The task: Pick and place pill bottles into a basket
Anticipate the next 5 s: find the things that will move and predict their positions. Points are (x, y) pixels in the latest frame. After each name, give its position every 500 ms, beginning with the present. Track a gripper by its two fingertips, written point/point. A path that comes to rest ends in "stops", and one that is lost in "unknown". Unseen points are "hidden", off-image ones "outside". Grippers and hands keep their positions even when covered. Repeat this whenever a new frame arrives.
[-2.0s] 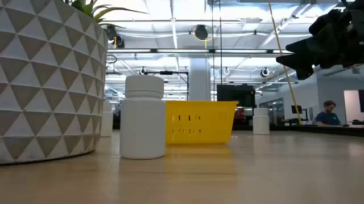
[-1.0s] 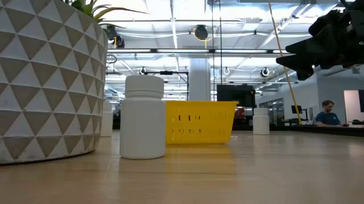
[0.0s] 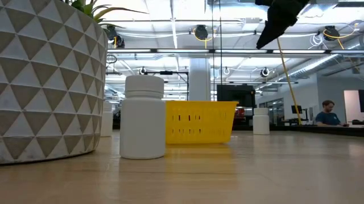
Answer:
white pill bottle: (261, 121) (261, 121) (261, 121) (261, 121) (261, 121) (261, 121) (261, 121) (261, 121) (261, 121) (254, 115) (244, 105)
robot's right gripper: (257, 43)/(257, 46) (257, 63)/(259, 66) (255, 85)/(257, 87) (264, 99)/(265, 100) (258, 98)/(259, 100) (258, 99)/(260, 100) (259, 103)/(261, 104) (258, 106)/(259, 106) (263, 114)/(264, 114) (260, 112)/(262, 112) (258, 111)/(259, 111)

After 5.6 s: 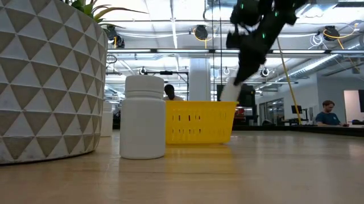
white pill bottle: (230, 92) (208, 56) (200, 69) (198, 92) (199, 100) (203, 111) (206, 118) (206, 120) stops
robot's left gripper: (95, 62)/(88, 55) (95, 61)/(89, 54) (96, 61)/(89, 54) (96, 61)/(89, 54) (96, 61)/(89, 54) (96, 61)/(89, 54) (96, 61)/(89, 54) (96, 61)/(89, 55) (95, 61)/(89, 55) (96, 60)/(89, 54) (100, 53)/(98, 47)
robot's right gripper: (234, 80)/(235, 82) (214, 48)/(214, 52) (207, 58)/(205, 63) (208, 80)/(205, 84) (203, 89)/(201, 91) (210, 95)/(207, 97) (216, 103)/(214, 105) (214, 107)/(211, 109) (213, 106)/(209, 110) (193, 60)/(195, 67) outside

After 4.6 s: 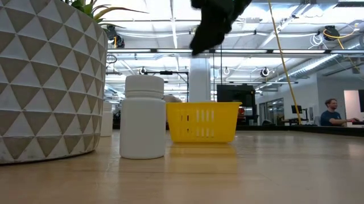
robot's left gripper: (98, 58)/(91, 51) (102, 47)/(100, 41) (108, 63)/(108, 59) (109, 79)/(109, 68) (107, 88)/(105, 77) (109, 87)/(106, 78) (109, 88)/(107, 78) (109, 88)/(107, 78) (109, 87)/(107, 77) (115, 87)/(114, 79) (113, 105)/(110, 99)
robot's right gripper: (193, 44)/(195, 52) outside outside outside outside outside/(273, 10) (277, 30)/(278, 40) (274, 54)/(275, 61) stops

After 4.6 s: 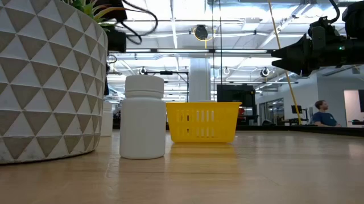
white pill bottle: (104, 119) (104, 119) (104, 119) (104, 119) (107, 117) (129, 90) (160, 58) (179, 71) (177, 88) (174, 100) (168, 110)
yellow plastic basket: (203, 122) (203, 122) (203, 122) (203, 122) (203, 122) (203, 122) (203, 122) (201, 122) (190, 122) (185, 122) (182, 122)
robot's left gripper: (116, 90)/(115, 83) (114, 105)/(111, 99) (117, 104)/(115, 97) (116, 102)/(114, 98) (120, 101)/(117, 98) (141, 74)/(138, 69) (169, 40)/(166, 31) (188, 45)/(183, 35) (186, 69)/(181, 60) (185, 76)/(179, 68) (181, 84)/(176, 77)

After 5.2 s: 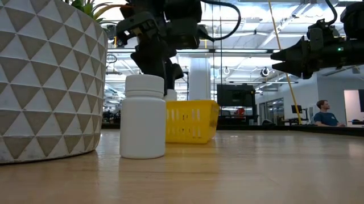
robot's left gripper: (180, 88)/(174, 81) (182, 90)/(176, 82) (189, 85)/(181, 71) (194, 36)/(190, 23) (173, 59)/(175, 51) (158, 76)/(162, 71) (146, 81)/(150, 78) (142, 80)/(145, 76) (145, 90)/(149, 85) (145, 95)/(149, 91) (146, 104)/(150, 102)

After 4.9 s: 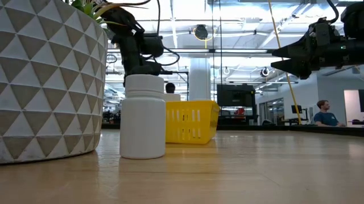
white pill bottle: hidden hidden hidden hidden hidden hidden hidden (171, 74) (171, 84) (171, 93) (170, 108)
robot's left gripper: (146, 102)/(150, 99) (147, 111)/(151, 109) (150, 110)/(153, 109) (151, 110)/(152, 108) (154, 92)/(155, 90) (168, 46)/(167, 40) (175, 43)/(174, 35) (179, 60)/(177, 53) (181, 70)/(179, 64) (180, 76)/(178, 71) (181, 90)/(178, 86)

